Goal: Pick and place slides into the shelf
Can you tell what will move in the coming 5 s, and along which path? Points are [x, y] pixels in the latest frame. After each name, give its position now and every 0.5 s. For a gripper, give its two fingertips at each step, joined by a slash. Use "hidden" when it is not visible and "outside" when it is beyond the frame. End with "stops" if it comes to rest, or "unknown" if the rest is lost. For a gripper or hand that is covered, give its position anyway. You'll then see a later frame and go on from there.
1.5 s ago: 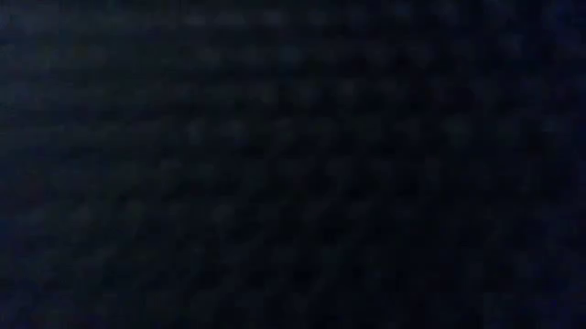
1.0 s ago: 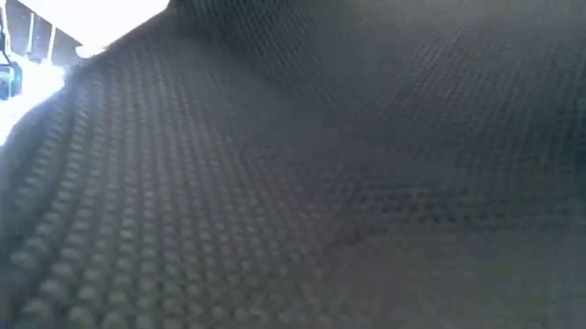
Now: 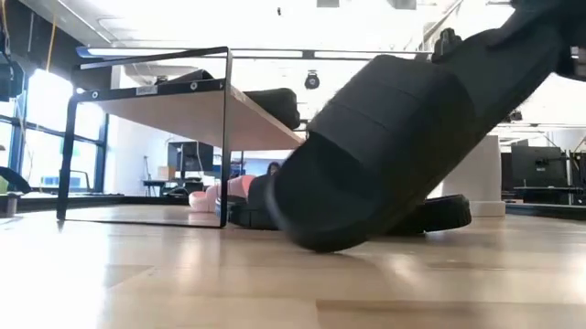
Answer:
black slide sandal: [405, 137] [411, 123] [417, 109] [418, 132] [420, 158] [400, 171] [374, 181] [360, 187] [364, 191] [366, 197] [366, 197]
black slide sandal: [348, 201] [343, 200] [338, 199] [338, 199] [338, 199] [324, 199] [308, 199] [298, 198] stops
robot's right gripper: [489, 49]/[490, 55] [511, 26]/[513, 32] [493, 68]/[496, 73] [478, 71]/[480, 75] [481, 112]/[485, 114] [462, 139]/[466, 141] [438, 168]/[444, 171] [432, 179]/[444, 184] [435, 180]/[459, 189] [445, 180]/[468, 187] [493, 159]/[494, 159]

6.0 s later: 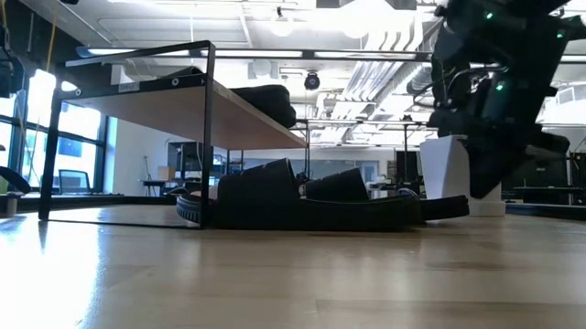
black slide sandal: [366, 197] [366, 197] [366, 197] [356, 197] [328, 197] [283, 196] [246, 195] [239, 195] [232, 195] [227, 195] [227, 195]
robot's right gripper: [475, 199]/[475, 199] [477, 194]/[477, 194] [478, 211]/[478, 211] [457, 213]/[457, 213] [427, 209]/[427, 209] [383, 211]/[383, 211] [332, 206]/[332, 206] [319, 201]/[319, 201] [339, 196]/[339, 196] [425, 133]/[425, 133] [499, 187]/[499, 187]

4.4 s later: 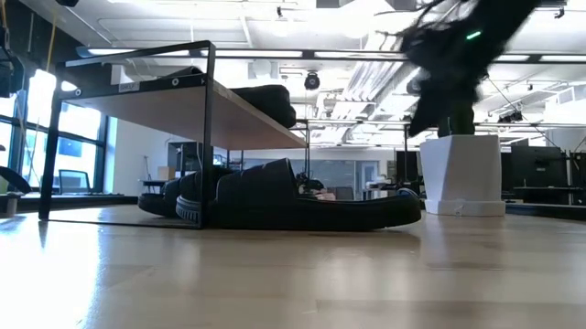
black slide sandal: [298, 198] [298, 198] [298, 198] [284, 198] [252, 197] [219, 196] [197, 195] [176, 193] [174, 195] [157, 194] [157, 194]
robot's left gripper: outside outside outside outside outside outside outside [45, 25]/[44, 24] [46, 27]/[45, 26] [51, 27]/[51, 26] [51, 27]/[50, 26]
robot's right gripper: [398, 139]/[398, 139] [498, 162]/[498, 162] [449, 204]/[449, 204] [419, 215]/[419, 215] [373, 214]/[373, 214] [339, 197]/[339, 197] [300, 216]/[300, 216] [288, 204]/[288, 204] [285, 203]/[285, 203] [264, 206]/[264, 206] [300, 216]/[300, 216]

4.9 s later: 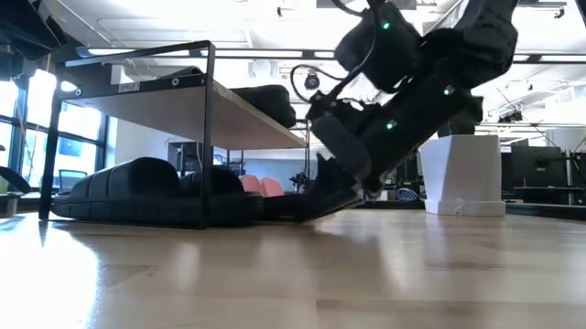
black slide sandal: [225, 195] [225, 195] [225, 195] [217, 194] [212, 194] stops
robot's right gripper: [292, 223]/[292, 223] [311, 202]/[311, 202] [316, 203]/[316, 203] [300, 214]/[300, 214] [292, 208]/[292, 208] [290, 208]/[290, 208] [300, 213]/[300, 213] [333, 169]/[333, 169] [334, 201]/[334, 201] [326, 194]/[326, 194] [329, 199]/[329, 199]

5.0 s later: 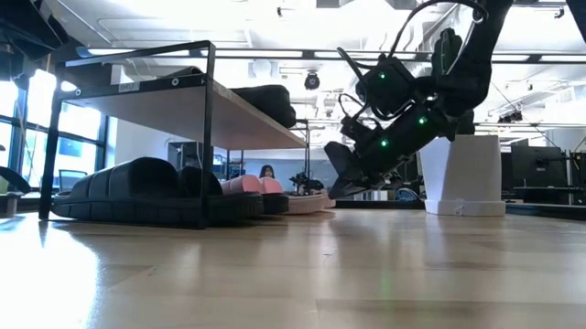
pink slide sandal: [256, 196] [249, 194] [245, 194] stops
pink slide sandal: [280, 195] [280, 195] [280, 195] [280, 195] [279, 194] [277, 194] [272, 194] [265, 195] [258, 195] stops
robot's left gripper: [54, 27]/[53, 26] [54, 27]/[53, 26] [55, 27]/[54, 26] [55, 27]/[54, 26] [54, 27]/[54, 26] [56, 27]/[55, 26] [56, 27]/[55, 26] [56, 27]/[55, 26] [55, 27]/[54, 27] [70, 26]/[69, 25] [108, 3]/[108, 2]
robot's right gripper: [329, 199]/[329, 199] [321, 208]/[321, 208] [306, 201]/[306, 201] [318, 205]/[318, 205] [334, 201]/[334, 201] [331, 201]/[331, 201] [329, 202]/[329, 202] [320, 202]/[320, 202] [316, 212]/[316, 212] [324, 210]/[324, 210] [339, 190]/[339, 190]

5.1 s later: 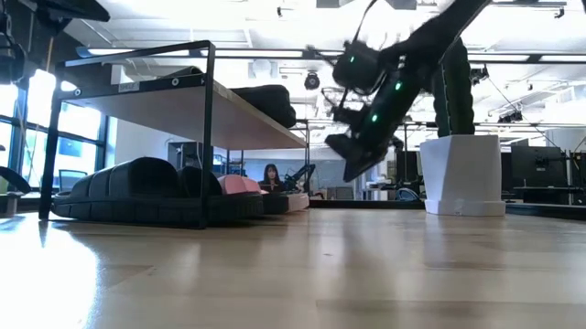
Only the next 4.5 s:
robot's left gripper: [107, 3]/[107, 3] outside outside outside outside outside outside [106, 5]/[105, 4] [104, 21]/[104, 20] [105, 17]/[105, 17]
robot's right gripper: [344, 185]/[344, 185] [407, 145]/[407, 145] outside [311, 57]/[311, 57] [290, 114]/[290, 114] [283, 131]/[283, 131] [286, 134]/[286, 134] [315, 81]/[315, 81] [346, 62]/[346, 62] [309, 105]/[309, 105]

